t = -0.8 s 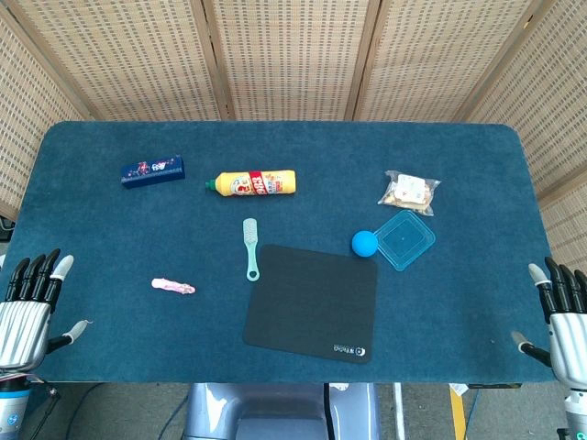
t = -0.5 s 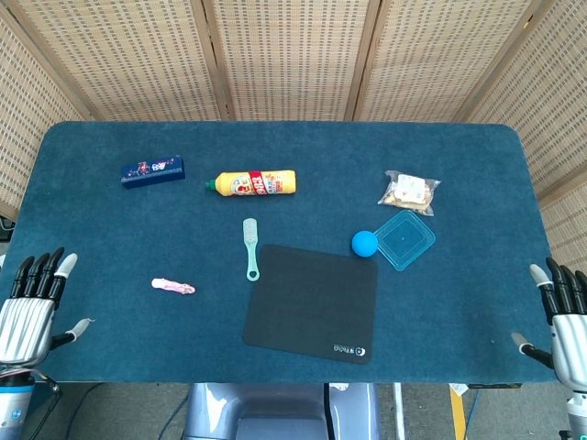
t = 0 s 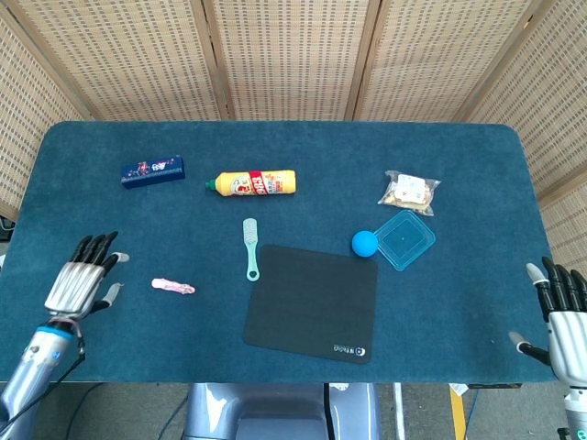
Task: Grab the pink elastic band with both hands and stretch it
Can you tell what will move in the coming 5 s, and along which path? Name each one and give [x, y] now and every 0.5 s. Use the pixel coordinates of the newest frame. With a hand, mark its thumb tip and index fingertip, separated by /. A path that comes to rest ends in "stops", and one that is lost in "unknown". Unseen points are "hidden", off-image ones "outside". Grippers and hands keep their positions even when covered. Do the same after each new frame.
pink elastic band: [173, 286] [173, 286] [173, 286] [173, 286] [173, 287] [172, 288] [173, 289] [174, 286] [183, 278] [235, 272] [289, 279]
left robot hand: [120, 284]/[127, 258] [146, 281]/[150, 266] [153, 285]/[158, 271] [160, 288]/[164, 276] [161, 289]/[164, 278] [162, 289]/[164, 280] [162, 290]/[164, 282] [163, 286]/[165, 278] [172, 280]/[175, 271] [227, 277]/[231, 268] [280, 283]/[285, 274]
right robot hand: [511, 332]/[527, 264] [505, 332]/[519, 264] [504, 332]/[519, 264] [503, 332]/[518, 264] [503, 333]/[518, 264] [503, 333]/[517, 264] [503, 333]/[516, 264] [502, 333]/[516, 264] [500, 334]/[512, 265] [479, 308]/[477, 240] [430, 297]/[411, 255]

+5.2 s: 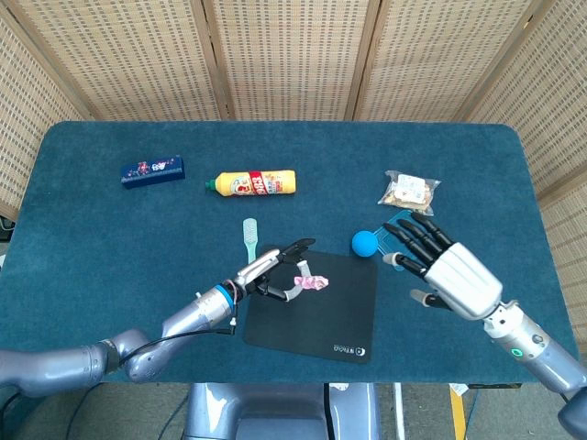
pink elastic band: [311, 282] [331, 284] [335, 286] [334, 288] [333, 289] [332, 291] [331, 289] [326, 282] [318, 271] [301, 257] [281, 245]
left robot hand: [301, 286]/[306, 277] [320, 288]/[325, 279] [324, 289]/[328, 280] [324, 291]/[328, 282] [324, 293]/[328, 284] [324, 295]/[327, 285] [323, 294]/[325, 284] [312, 286]/[316, 276] [288, 273]/[292, 265] [241, 255]/[244, 247] [194, 236]/[197, 228]
right robot hand: [411, 292]/[385, 260] [368, 295]/[342, 274] [350, 291]/[331, 278] [343, 292]/[327, 281] [340, 292]/[327, 283] [339, 292]/[327, 284] [343, 290]/[330, 283] [345, 285]/[333, 278] [349, 276]/[338, 269] [357, 265]/[348, 258] [367, 259]/[358, 252]

